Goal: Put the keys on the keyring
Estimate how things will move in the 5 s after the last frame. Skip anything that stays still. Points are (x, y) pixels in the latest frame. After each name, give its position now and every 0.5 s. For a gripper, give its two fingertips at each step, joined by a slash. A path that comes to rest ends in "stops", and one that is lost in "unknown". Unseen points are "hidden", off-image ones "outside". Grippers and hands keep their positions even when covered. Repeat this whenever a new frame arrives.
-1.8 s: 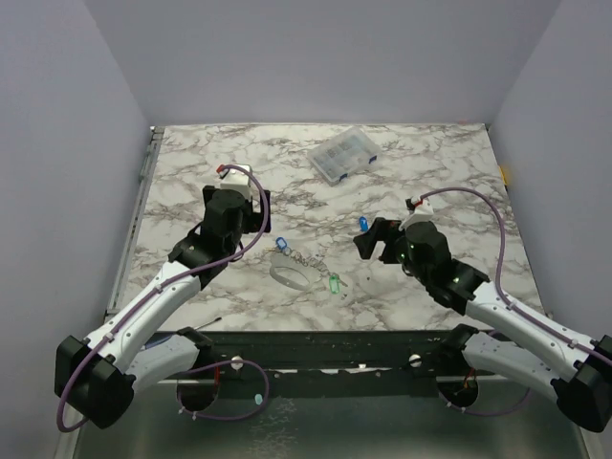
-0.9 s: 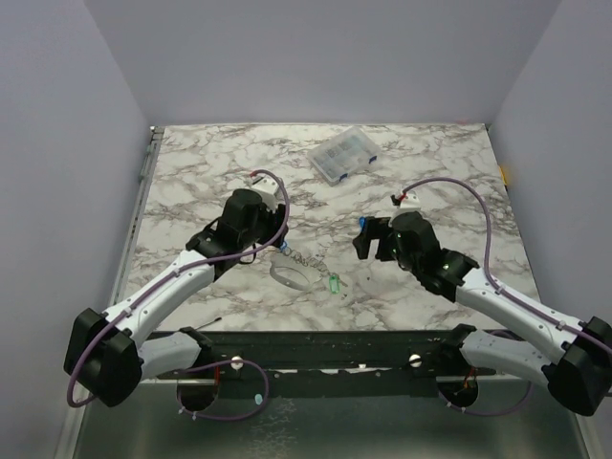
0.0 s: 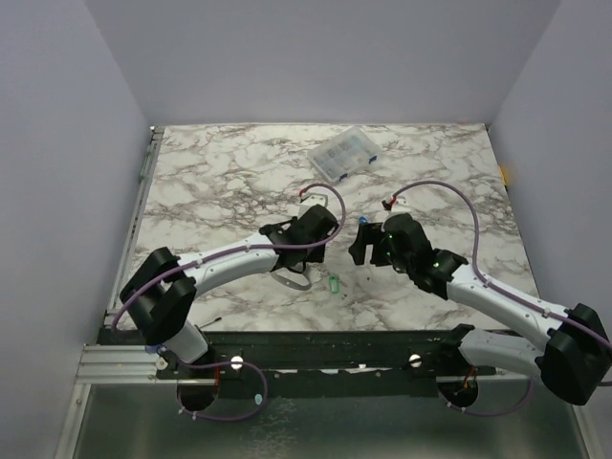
metal keyring plate with rings: (295, 271) (295, 271) (295, 271) (295, 271) (295, 271) (294, 272) (295, 273) (305, 272) (315, 272) (312, 275) (309, 281)
key with green tag: (336, 283) (336, 283) (336, 283) (336, 283) (336, 283) (335, 283) (332, 282) (328, 281) (323, 280) (314, 295) (310, 302)
robot's left gripper: (307, 249)/(320, 251) (314, 252)/(323, 253) (314, 255)/(320, 256) (309, 256)/(313, 257) (308, 257)/(313, 258) (310, 259)/(310, 259) (314, 260)/(314, 260) (314, 249)/(314, 249) (316, 250)/(316, 250) (311, 267)/(311, 267) (311, 271)/(311, 271)
robot's right gripper: (351, 248)/(378, 246) (357, 250)/(385, 248) (361, 254)/(389, 252) (362, 256)/(390, 253) (362, 256)/(390, 254) (362, 256)/(390, 254) (362, 256)/(390, 254) (359, 247)/(385, 243) (341, 250)/(357, 238) (330, 268)/(335, 263) (322, 277)/(326, 273)

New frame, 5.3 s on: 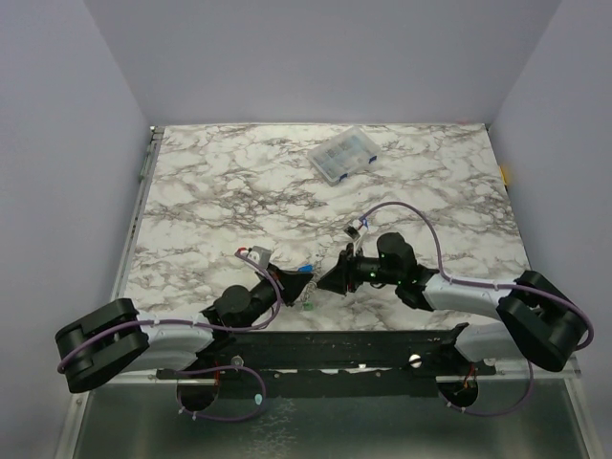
metal keyring plate with rings: (308, 285) (310, 285) (314, 287) (315, 289) (311, 289) (314, 286) (308, 297) (311, 298) stops
key with green tag: (307, 306) (310, 303) (321, 304) (321, 303) (315, 300) (316, 294) (317, 303) (317, 308) (318, 311) (318, 307) (318, 303)
robot's left gripper: (312, 272)/(312, 272) (311, 270)/(311, 270) (312, 270)/(312, 270) (316, 272)/(316, 272) (316, 272)/(316, 272) (315, 268)/(315, 268) (303, 273)/(303, 273) (317, 289)/(317, 289) (312, 282)/(312, 282) (310, 282)/(310, 282) (308, 271)/(308, 271)
robot's right gripper: (317, 284)/(320, 280) (317, 279)/(321, 274) (318, 273)/(322, 269) (317, 279)/(322, 274) (314, 288)/(317, 282) (314, 282)/(321, 273) (335, 263)/(342, 242) (317, 270)/(318, 254) (323, 274)/(320, 258) (316, 268)/(315, 255) (317, 278)/(315, 267)

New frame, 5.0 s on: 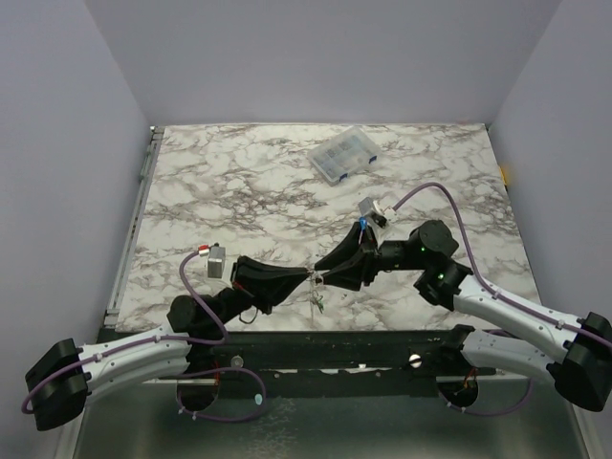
metal keyring plate with rings: (314, 296) (312, 292) (305, 290) (303, 289) (297, 286) (290, 282) (288, 279) (288, 276) (285, 275) (296, 288) (300, 324)
key with green tag: (318, 303) (317, 301) (308, 305) (304, 303) (297, 300) (289, 296) (288, 294) (283, 292) (285, 290) (298, 306) (303, 340)
key with blue tag: hidden hidden hidden hidden hidden hidden hidden hidden hidden (292, 264) (279, 313)
robot's left gripper: (308, 272)/(308, 272) (306, 269)/(306, 269) (304, 266)/(304, 266) (302, 266)/(302, 266) (301, 264)/(301, 264) (297, 258)/(297, 258) (292, 256)/(292, 256) (290, 253)/(290, 253) (290, 252)/(290, 253) (289, 248)/(294, 265) (293, 255)/(303, 270)
robot's right gripper: (317, 279)/(315, 267) (314, 273)/(313, 262) (312, 275)/(310, 265) (310, 274)/(308, 264) (307, 272)/(305, 264) (301, 269)/(301, 262) (295, 266)/(295, 254) (291, 259)/(291, 254) (290, 258)/(290, 258) (300, 261)/(300, 261) (310, 255)/(310, 255)

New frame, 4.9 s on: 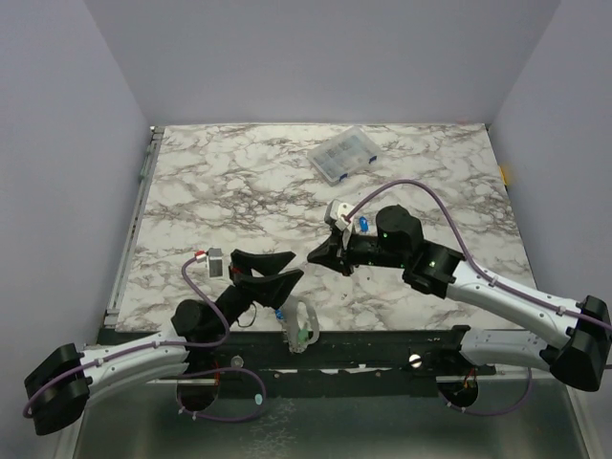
metal keyring plate with rings: (300, 323) (298, 326) (297, 326) (297, 326) (297, 328) (303, 297) (302, 274) (304, 273) stops
key with green tag: (303, 336) (300, 360) (300, 361) (300, 361) (295, 361) (287, 336) (287, 315) (289, 312) (296, 307) (300, 303) hidden
key with blue tag: (279, 313) (277, 312) (276, 313) (279, 317) (281, 317) hidden hidden hidden hidden hidden (280, 265)
robot's left gripper: (294, 254)/(303, 271) (280, 253)/(297, 255) (268, 294)/(291, 291) (270, 310)/(284, 307) (283, 309)/(283, 309) (294, 260)/(294, 260) (271, 256)/(301, 246) (272, 285)/(293, 282) (303, 291)/(324, 289) (297, 283)/(310, 286) (301, 288)/(307, 291)
robot's right gripper: (308, 257)/(308, 257) (314, 275)/(324, 262) (337, 266)/(364, 258) (345, 269)/(372, 263) (348, 271)/(375, 264) (350, 269)/(377, 262) (351, 266)/(379, 258) (341, 261)/(368, 253) (343, 259)/(371, 252) stops

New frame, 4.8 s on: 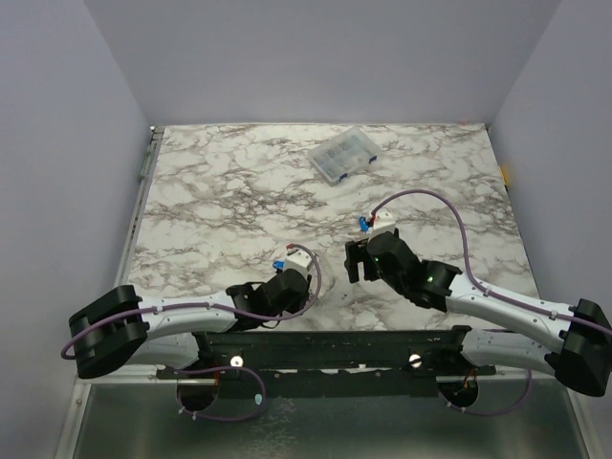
metal keyring plate with rings: (308, 275) (309, 275) (311, 274) (312, 272) (312, 272) (324, 284) (327, 296) (324, 301) (321, 311) stops
robot's left gripper: (302, 291)/(308, 294) (297, 283)/(305, 287) (296, 288)/(304, 292) (308, 284)/(315, 289) (316, 285)/(316, 285) (321, 280)/(321, 280) (337, 275)/(337, 275) (321, 292)/(321, 292) (319, 302)/(319, 302) (318, 307)/(318, 307) (319, 308)/(319, 308)
robot's right gripper: (346, 262)/(374, 253) (347, 262)/(375, 253) (347, 263)/(375, 253) (347, 263)/(375, 253) (348, 263)/(375, 253) (342, 269)/(363, 253) (332, 286)/(336, 269) (332, 247)/(341, 236) (318, 295)/(322, 287) (316, 296)/(322, 284) (322, 293)/(330, 283)

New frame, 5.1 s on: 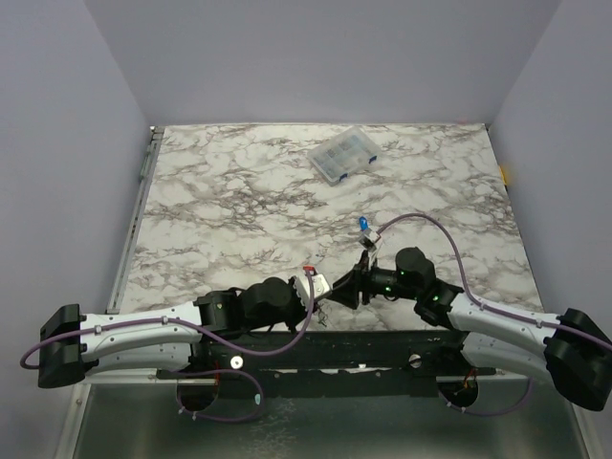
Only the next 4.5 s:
metal keyring plate with rings: (320, 313) (320, 313) (320, 313) (320, 313) (319, 314) (318, 314) hidden (331, 273) (358, 294) (365, 288)
key with green tag: hidden hidden hidden hidden (318, 325) (314, 321) hidden (348, 309) hidden hidden
key with blue tag: hidden hidden hidden hidden hidden hidden hidden (329, 251) hidden (362, 269)
robot's left gripper: (319, 307)/(319, 307) (318, 304)/(318, 304) (319, 305)/(319, 305) (321, 309)/(321, 309) (320, 306)/(320, 306) (319, 303)/(319, 303) (317, 260)/(317, 260) (342, 287)/(343, 289) (319, 286)/(340, 314) (327, 279)/(347, 299)
robot's right gripper: (326, 295)/(332, 286) (323, 302)/(328, 293) (321, 305)/(325, 296) (320, 305)/(321, 296) (323, 312)/(321, 301) (322, 311)/(321, 301) (341, 265)/(352, 254) (360, 265)/(377, 260) (355, 266)/(377, 262) (382, 277)/(404, 286)

